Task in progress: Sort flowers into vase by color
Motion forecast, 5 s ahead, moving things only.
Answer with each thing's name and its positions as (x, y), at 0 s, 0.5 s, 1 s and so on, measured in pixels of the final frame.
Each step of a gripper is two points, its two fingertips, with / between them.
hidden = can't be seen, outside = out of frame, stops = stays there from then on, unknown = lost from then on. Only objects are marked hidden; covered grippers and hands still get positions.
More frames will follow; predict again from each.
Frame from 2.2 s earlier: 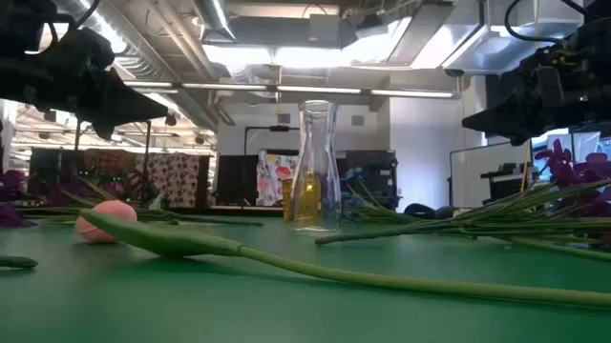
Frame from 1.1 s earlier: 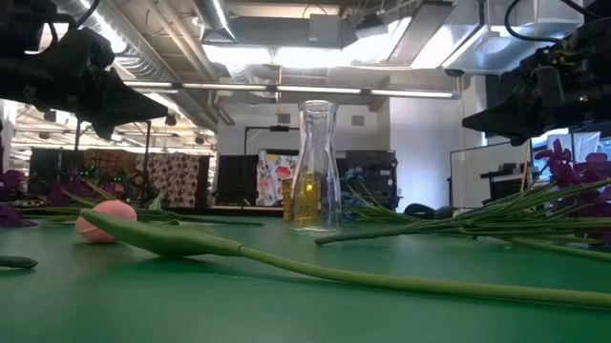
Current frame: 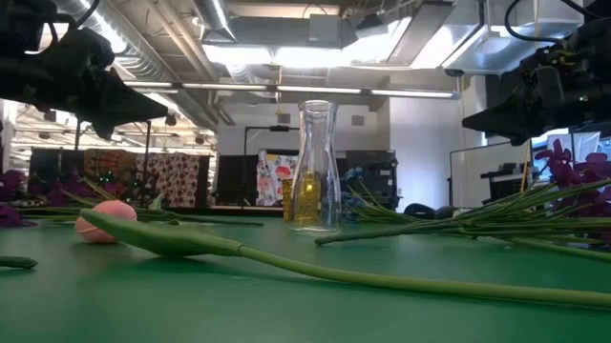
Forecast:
robot's right gripper: (463, 124)/(463, 125) (463, 124)/(463, 124) (463, 124)/(463, 125) (463, 124)/(463, 124) (463, 124)/(463, 124) (462, 93)/(462, 93) (474, 27)/(474, 28) (457, 63)/(456, 64) (485, 59)/(484, 60) (512, 113)/(511, 113) (516, 160)/(497, 164)

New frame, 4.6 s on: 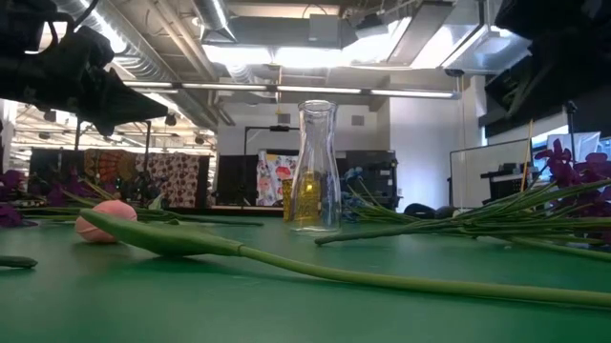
purple flower bunch: (523, 206) (524, 211) (525, 216) (526, 209) (527, 184) (516, 112) (487, 63) (458, 41) (441, 30) stops
robot's left gripper: (167, 111)/(167, 110) (167, 111)/(167, 111) (167, 111)/(167, 111) (168, 110)/(168, 110) (170, 78)/(170, 77) (176, 16)/(176, 15) outside outside (317, 7)/outside (314, 17)/outside (318, 12)/outside
robot's right gripper: (513, 124)/(512, 125) (510, 174)/(490, 176) (513, 214)/(495, 214) (505, 214)/(502, 214) (504, 173)/(503, 173) (490, 96)/(489, 96) (464, 41)/(463, 42) (445, 27)/(445, 27) (428, 15)/(427, 15) stops

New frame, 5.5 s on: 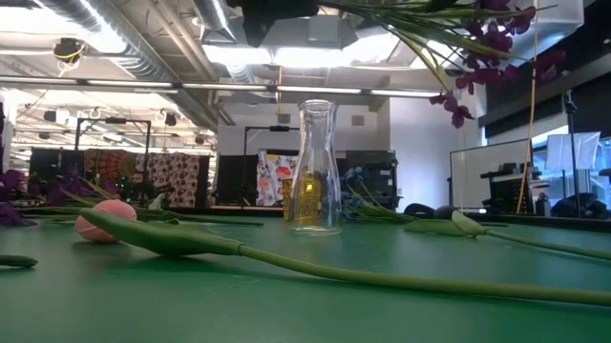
purple flower bunch: (443, 32) (454, 29) (430, 17) (406, 6) hidden hidden hidden hidden hidden hidden hidden
robot's left gripper: (317, 8)/outside (316, 4)/(316, 3) (308, 37)/(308, 36) outside outside outside outside outside outside outside outside
robot's right gripper: (428, 15)/(427, 15) (432, 12)/(429, 14) (437, 18)/(433, 22) outside outside outside outside outside outside outside outside

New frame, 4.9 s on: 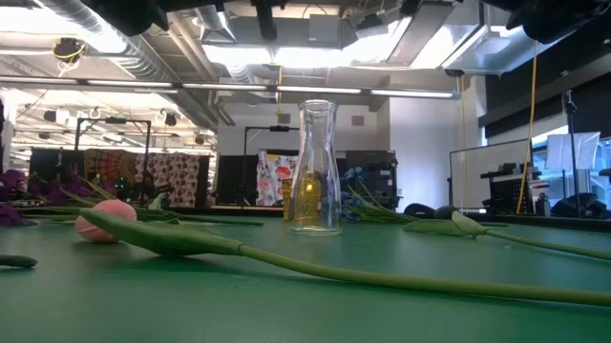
purple flower bunch: hidden hidden (328, 3) (350, 10) (350, 26) (336, 66) (329, 86) (321, 98) (314, 105) (308, 111) (308, 111)
robot's left gripper: outside outside outside (263, 18)/(273, 2) (258, 35)/(268, 22) (231, 23)/(239, 11) (225, 16)/(233, 2) (225, 17)/(233, 3) (218, 32)/(227, 20) (216, 37)/(224, 25) (198, 38)/(206, 28)
robot's right gripper: outside outside outside (348, 27)/(350, 28) (338, 64)/(339, 64) (323, 103)/(324, 103) (321, 104)/(322, 104) (322, 115)/(331, 119) (335, 113)/(343, 117) (375, 90)/(381, 96) (411, 90)/(414, 102)

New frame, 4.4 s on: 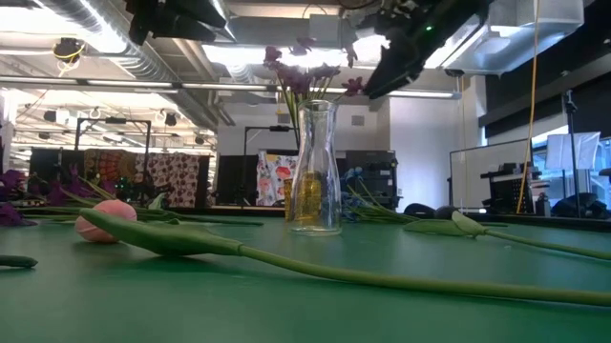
robot's left gripper: (216, 37)/(225, 25) (203, 37)/(211, 27) (191, 47)/(199, 37) (184, 80)/(192, 66) (183, 85)/(191, 72) stops
robot's right gripper: (365, 92)/(372, 97) (404, 87)/(409, 97) (427, 88)/(424, 106) (457, 118)/(452, 137) (453, 142)/(456, 154) (452, 161)/(456, 176) (455, 191)/(465, 205) (467, 210)/(478, 217) (471, 242)/(484, 241) (478, 232)/(489, 223) (492, 232)/(497, 224)

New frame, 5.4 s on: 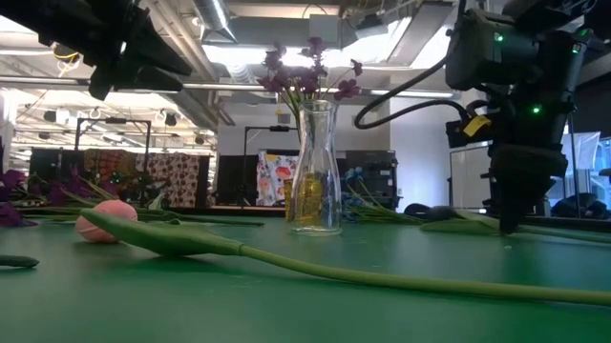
dark tulip with green leaves: (499, 227) (492, 220) (475, 145) (447, 46) (423, 25) (399, 8) (371, 8) (355, 8) (341, 9) (327, 9) (306, 8)
robot's left gripper: (183, 87)/(191, 73) (185, 97)/(193, 85) (187, 93)/(196, 79) outside outside outside outside outside outside outside outside
robot's right gripper: (499, 232)/(501, 228) (496, 222)/(497, 221) (471, 142)/(471, 142) (418, 17)/(418, 19) outside outside outside outside outside outside outside

